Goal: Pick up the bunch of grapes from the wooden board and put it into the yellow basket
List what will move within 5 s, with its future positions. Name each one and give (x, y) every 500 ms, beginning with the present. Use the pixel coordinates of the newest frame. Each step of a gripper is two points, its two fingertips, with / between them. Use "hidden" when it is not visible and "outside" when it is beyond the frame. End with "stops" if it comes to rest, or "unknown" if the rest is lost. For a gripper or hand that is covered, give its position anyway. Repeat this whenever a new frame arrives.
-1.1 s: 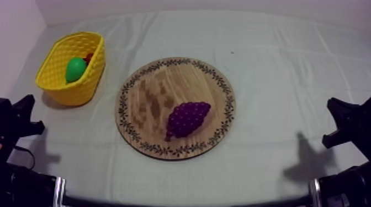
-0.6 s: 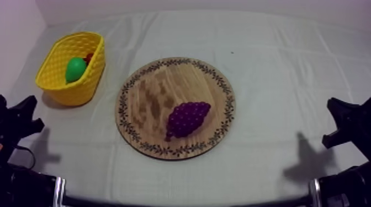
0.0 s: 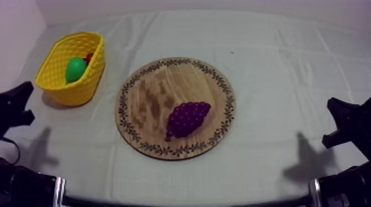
purple bunch of grapes: (188, 120) (188, 120) (188, 120) (188, 120) (188, 120) (188, 120) (188, 120) (188, 120) (188, 120) (180, 115) (167, 104)
robot's left gripper: (33, 87)/(33, 87) (28, 34)/(28, 34) (75, 3)/(75, 3) (126, 29)/(126, 29) (160, 69)/(160, 69) (167, 81)/(174, 90) (160, 83)/(187, 120) (170, 97)/(193, 130) (174, 99)/(195, 131) (177, 99)/(193, 123) (173, 97)/(186, 118)

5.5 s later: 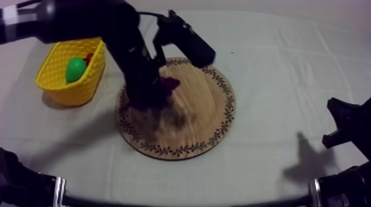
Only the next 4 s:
purple bunch of grapes: (154, 94) (95, 71) (71, 39) (71, 49) (70, 60) (68, 78) (67, 82) stops
robot's left gripper: (145, 83)/(159, 105) (86, 63)/(103, 79) (65, 38)/(86, 45) (70, 52)/(90, 57) (62, 53)/(89, 56) (46, 23)/(54, 21) (19, 35)/(19, 35) (25, 91)/(25, 91) (30, 99)/(30, 99)

